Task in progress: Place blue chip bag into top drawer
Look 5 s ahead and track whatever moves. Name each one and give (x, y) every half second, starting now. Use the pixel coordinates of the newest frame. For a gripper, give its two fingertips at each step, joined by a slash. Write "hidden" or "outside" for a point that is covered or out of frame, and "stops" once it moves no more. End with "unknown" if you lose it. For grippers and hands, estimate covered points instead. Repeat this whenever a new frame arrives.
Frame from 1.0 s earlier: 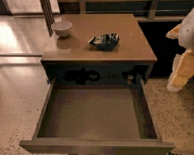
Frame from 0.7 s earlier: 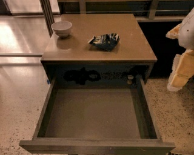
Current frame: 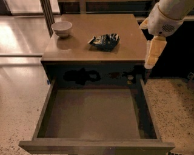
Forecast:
blue chip bag: (105, 42) (105, 42) (105, 42) (105, 42) (105, 42) (105, 42) (105, 42) (104, 43) (104, 44) (104, 43) (108, 45)
robot gripper: (148, 67)/(140, 28) (134, 56)/(127, 20) (131, 54)/(124, 19) (121, 51)/(112, 18) (112, 51)/(102, 22) (114, 54)/(104, 28) (114, 55)/(106, 30) (112, 51)/(107, 35) (109, 47)/(107, 41) (108, 46)/(107, 41) (112, 41)/(110, 38)

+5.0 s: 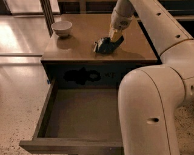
blue chip bag: (108, 45) (113, 31) (119, 24) (115, 36) (105, 72) (103, 96) (103, 99) (101, 112) (102, 115) stops
robot gripper: (112, 41)/(110, 38) (117, 28)/(116, 24) (123, 21)/(121, 16) (120, 33)/(118, 28) (110, 70)/(109, 65) (107, 93)/(106, 89) (108, 97)/(106, 94) (105, 109)/(104, 105) (105, 114)/(104, 109) stops

